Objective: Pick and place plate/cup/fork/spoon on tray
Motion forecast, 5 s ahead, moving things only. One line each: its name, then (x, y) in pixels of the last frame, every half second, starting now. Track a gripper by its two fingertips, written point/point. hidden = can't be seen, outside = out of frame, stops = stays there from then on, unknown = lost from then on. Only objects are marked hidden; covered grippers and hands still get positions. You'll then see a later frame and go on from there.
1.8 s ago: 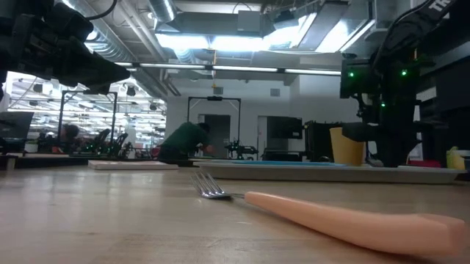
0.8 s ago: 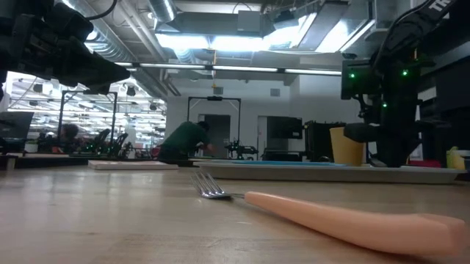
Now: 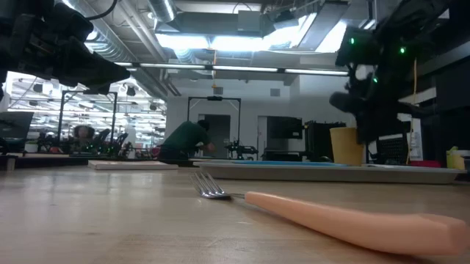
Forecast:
fork with peach handle: (338, 221) (338, 221) (338, 221) (338, 221) (338, 221) (338, 221) (338, 221) (338, 221) (338, 221) (334, 216) (329, 210)
robot's right gripper: (359, 145)/(366, 145) (341, 143)/(349, 144) (343, 141)/(350, 141) (302, 117)/(307, 122) (265, 62)/(271, 73) (220, 109)/(232, 115) (224, 126)/(239, 133) (230, 150)/(246, 154) (236, 154)/(254, 160) (227, 216)/(248, 219) (261, 221)/(278, 220)

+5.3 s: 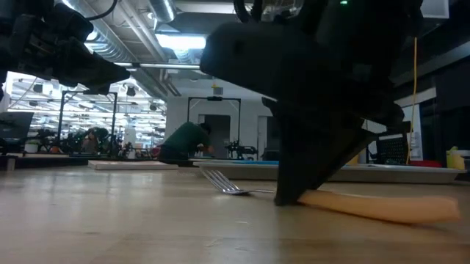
fork with peach handle: (336, 202) (355, 128) (361, 57) (382, 140) (380, 153) hidden hidden hidden hidden hidden hidden
robot's right gripper: (290, 216)/(296, 214) (305, 145)/(311, 143) (332, 55)/(336, 55) (365, 141)/(370, 142) (358, 154)/(362, 154) (357, 166)/(364, 166) (356, 163)/(365, 163) (344, 107)/(352, 111) (364, 89)/(358, 98) (398, 68)/(385, 77) (410, 42)/(395, 51)

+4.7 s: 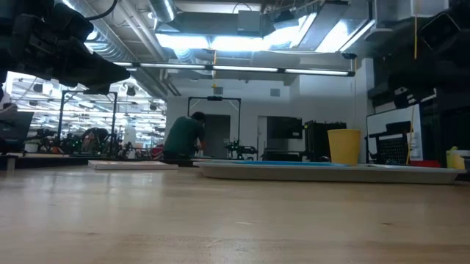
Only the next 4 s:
robot's left gripper: (127, 75)/(124, 73) (127, 75)/(124, 73) (127, 75)/(124, 73) (127, 75)/(124, 73) (127, 44)/(124, 41) (121, 47)/(118, 45) (118, 36)/(115, 33) (118, 36)/(115, 33) unknown
robot's right gripper: (399, 67)/(387, 75) (428, 34)/(410, 43) (410, 40)/(396, 47) (407, 43)/(393, 50) stops

